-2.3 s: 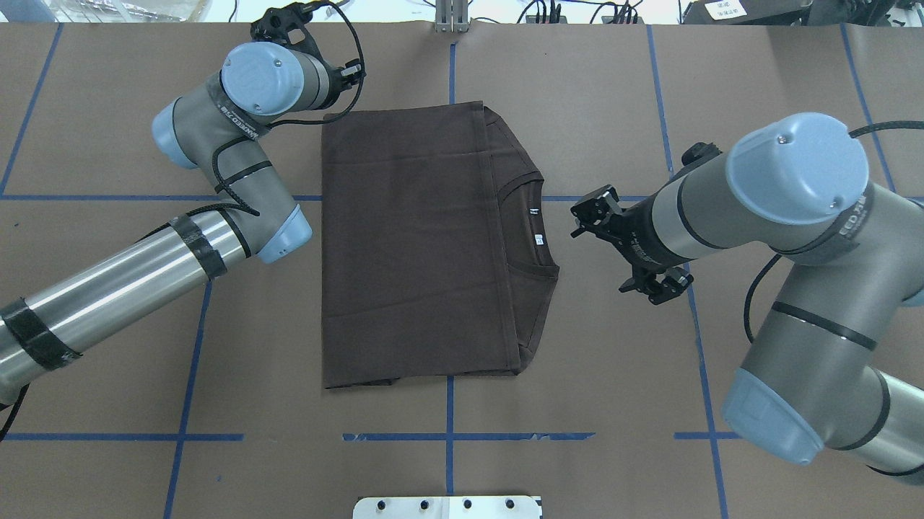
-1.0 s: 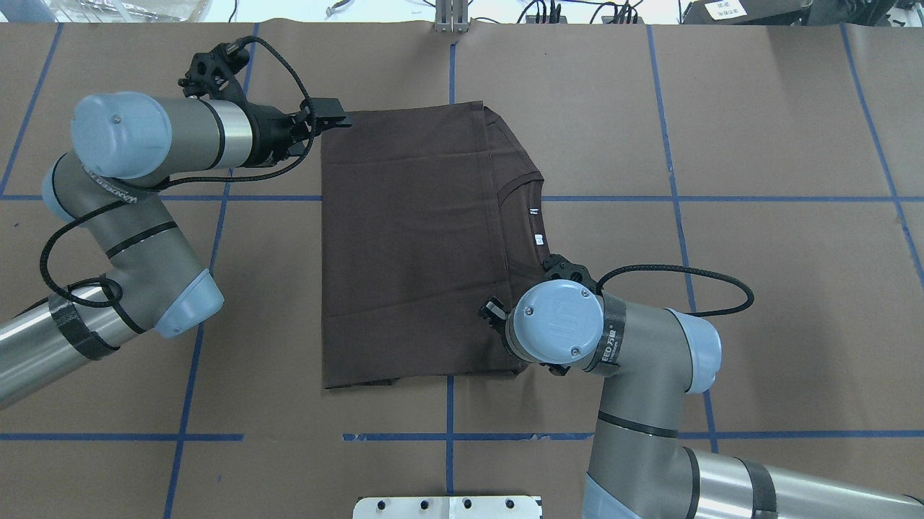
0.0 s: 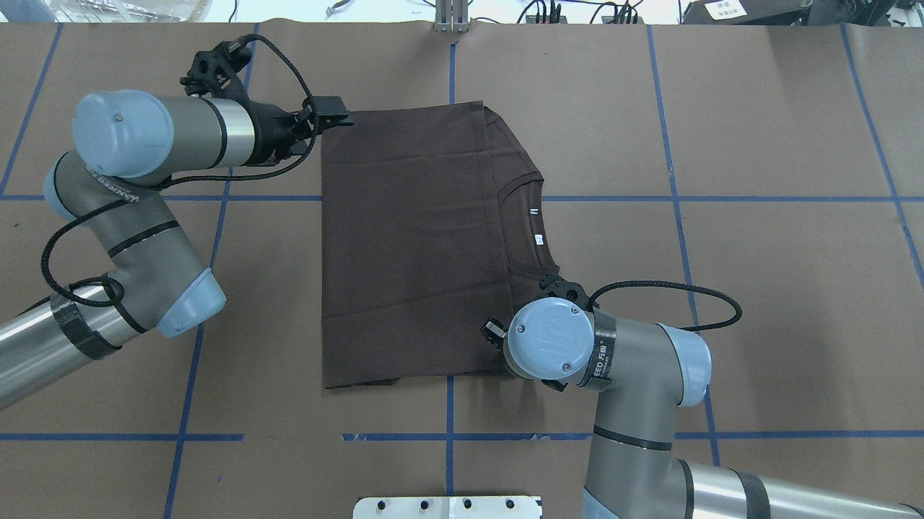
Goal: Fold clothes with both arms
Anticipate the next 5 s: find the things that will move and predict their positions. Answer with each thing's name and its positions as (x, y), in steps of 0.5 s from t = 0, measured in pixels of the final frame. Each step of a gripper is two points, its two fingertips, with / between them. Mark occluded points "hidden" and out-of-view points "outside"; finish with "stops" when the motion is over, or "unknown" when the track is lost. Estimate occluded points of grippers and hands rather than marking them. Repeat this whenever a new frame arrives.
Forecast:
dark brown T-shirt: (433, 244) (436, 249) (440, 254) (450, 274) (457, 292) (458, 296) stops
robot's left gripper: (309, 146)/(350, 119) (311, 145)/(352, 118) (313, 144)/(353, 116) (334, 190)/(373, 160) (342, 332)/(383, 304) (319, 414)/(360, 387) (322, 442)/(359, 418) (328, 453)/(360, 434) (333, 453)/(357, 439) (345, 439)/(346, 439) (353, 427)/(354, 427)
robot's right gripper: (507, 348)/(533, 368) (515, 356)/(527, 365) (521, 361)/(522, 362) (541, 377)/(542, 378) (538, 412)/(540, 414) stops

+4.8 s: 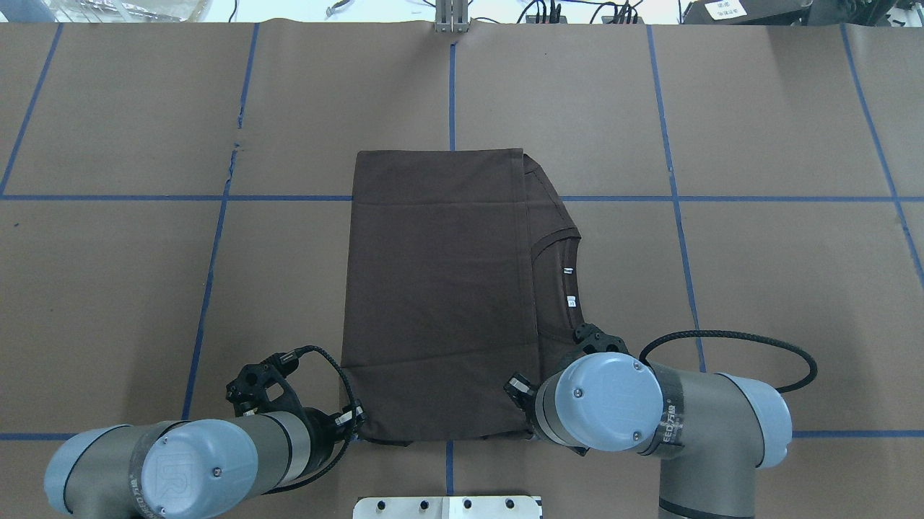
dark brown T-shirt: (458, 297) (461, 312) (464, 321) (466, 291) (469, 260) (468, 250) stops
robot's left gripper: (350, 427)/(351, 427) (359, 442)/(360, 441) (354, 442)/(355, 441) (359, 324)/(359, 324) (356, 225)/(358, 225) (323, 130)/(355, 121) (277, 112)/(328, 101) (108, 82)/(162, 91) outside outside outside
robot's right gripper: (536, 416)/(537, 418) (541, 420)/(543, 421) (552, 396)/(554, 398) (554, 291)/(555, 293) (541, 216)/(543, 218) (517, 123)/(545, 145) (568, 89)/(609, 119) (718, 84)/(766, 105) (923, 86)/outside outside outside

